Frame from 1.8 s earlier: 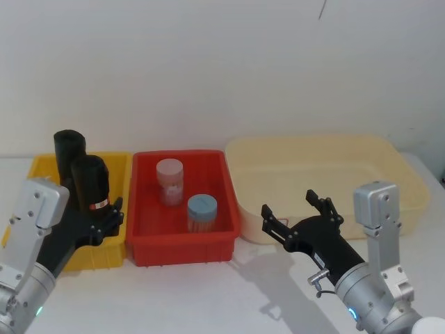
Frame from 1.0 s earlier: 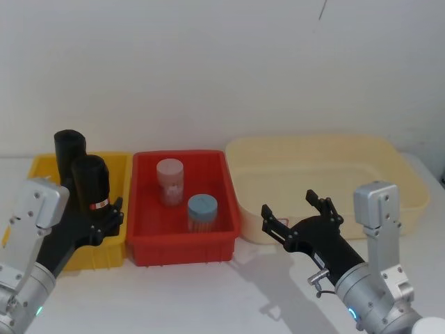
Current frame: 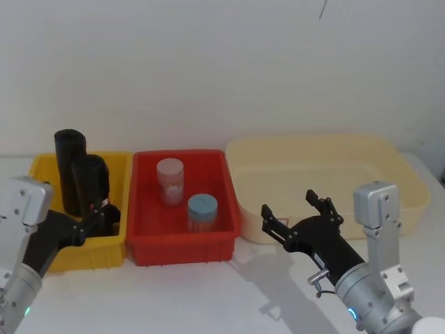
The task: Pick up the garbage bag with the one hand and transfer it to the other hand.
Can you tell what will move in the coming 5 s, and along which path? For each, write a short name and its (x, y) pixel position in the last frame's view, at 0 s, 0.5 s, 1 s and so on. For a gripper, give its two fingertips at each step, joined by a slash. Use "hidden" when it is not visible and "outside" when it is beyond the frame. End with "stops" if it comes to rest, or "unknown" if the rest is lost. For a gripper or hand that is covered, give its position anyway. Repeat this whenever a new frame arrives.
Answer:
black garbage bag roll: (95, 197) (95, 197) (97, 196) (99, 195) (97, 182) (111, 143) (163, 124) (225, 125) (264, 130) (276, 134) (279, 135)
robot's left gripper: (54, 182)/(104, 199) (63, 175)/(110, 192) (73, 170)/(118, 186) (89, 167)/(116, 178) (89, 152)/(111, 160) (105, 112)/(126, 123) (164, 92)/(183, 106) (231, 93)/(248, 108) (268, 97)/(285, 112) (280, 100)/(297, 115) (284, 102)/(301, 116)

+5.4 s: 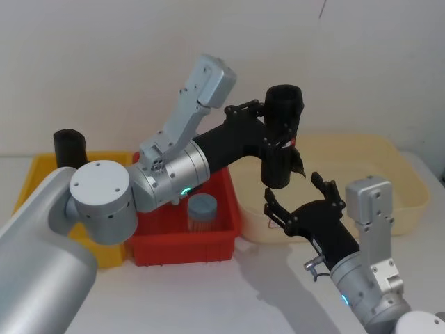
black garbage bag roll: (281, 136) (282, 136) (282, 136) (282, 136) (282, 136) (282, 136) (282, 136) (289, 134) (310, 129) (341, 130) (344, 149)
robot's left gripper: (285, 102)/(302, 117) (285, 102)/(302, 117) (285, 102)/(302, 117) (285, 102)/(302, 117) (285, 102)/(302, 117) (285, 102)/(302, 117) (279, 97)/(309, 123) (275, 94)/(312, 126) stops
robot's right gripper: (268, 188)/(313, 172) (262, 176)/(308, 160) (257, 166)/(302, 151) (250, 160)/(296, 145) (252, 157)/(289, 144) (258, 154)/(281, 146) (258, 154)/(281, 146) (264, 152)/(287, 145) (289, 145)/(311, 140) (324, 140)/(347, 137) (342, 149)/(377, 147)

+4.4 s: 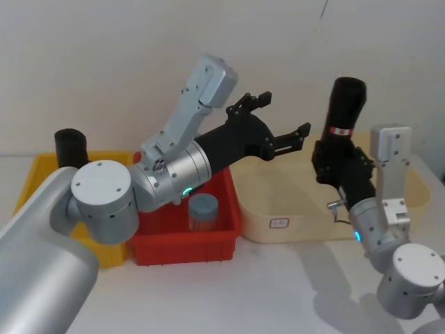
black garbage bag roll: (341, 127) (343, 146) (346, 164) (348, 180) stops
robot's left gripper: (275, 94)/(312, 126) (275, 94)/(312, 126) (275, 94)/(312, 126) (275, 94)/(312, 126) (275, 94)/(312, 126) (256, 75)/(296, 107) (209, 58)/(255, 90) (188, 62)/(236, 92) (181, 64)/(230, 94) stops
robot's right gripper: (318, 140)/(340, 137) (341, 147)/(372, 145) (344, 150)/(387, 146) (334, 137)/(379, 130) (323, 123)/(369, 115) (310, 122)/(356, 112) (275, 140)/(320, 125) (233, 172)/(276, 152) (207, 201)/(248, 177) (186, 224)/(225, 196) (173, 230)/(211, 202)

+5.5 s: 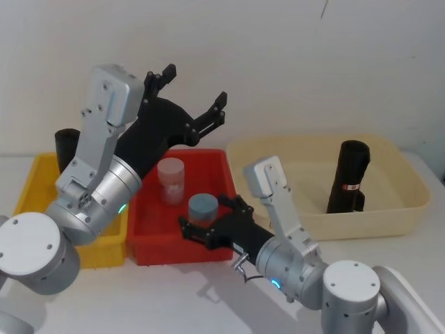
toothpick jar with blue lid: (202, 214) (202, 214) (202, 214) (202, 214) (203, 214) (203, 214) (203, 202) (223, 168) (265, 145) (284, 173) (296, 189)
robot's right gripper: (180, 215)/(218, 193) (188, 210)/(225, 190) (181, 216)/(217, 195) (180, 214)/(216, 193) (179, 212)/(216, 192) (183, 210)/(210, 194) (184, 197)/(208, 184) (206, 146)/(232, 137) (255, 125)/(282, 118) (273, 147)/(298, 139) (274, 162)/(312, 148)

